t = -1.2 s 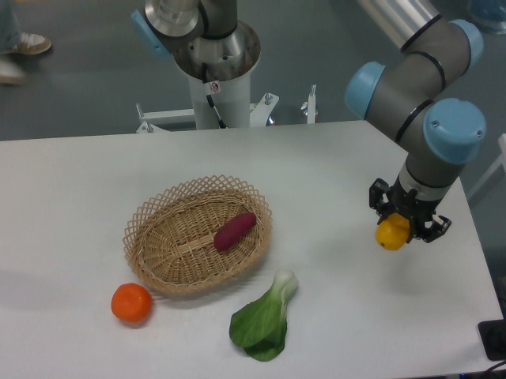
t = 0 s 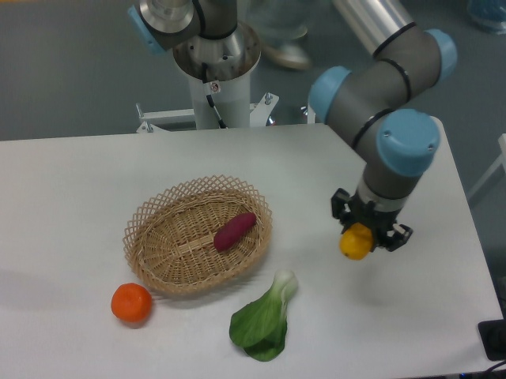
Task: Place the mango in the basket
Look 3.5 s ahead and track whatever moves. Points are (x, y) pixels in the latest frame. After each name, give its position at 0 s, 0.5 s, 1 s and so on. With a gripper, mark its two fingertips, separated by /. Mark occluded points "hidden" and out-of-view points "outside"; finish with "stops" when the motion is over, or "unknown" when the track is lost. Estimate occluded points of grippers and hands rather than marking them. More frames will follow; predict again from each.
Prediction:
yellow mango: (358, 237) (290, 252) (216, 256) (179, 238) (164, 227) stops
gripper: (372, 246)/(348, 231) (309, 265)/(284, 252) (215, 271)/(194, 256) (187, 248)/(164, 229) (193, 254)/(159, 232) (268, 265)/(226, 247) (335, 254)/(295, 232) (390, 238)/(351, 210)

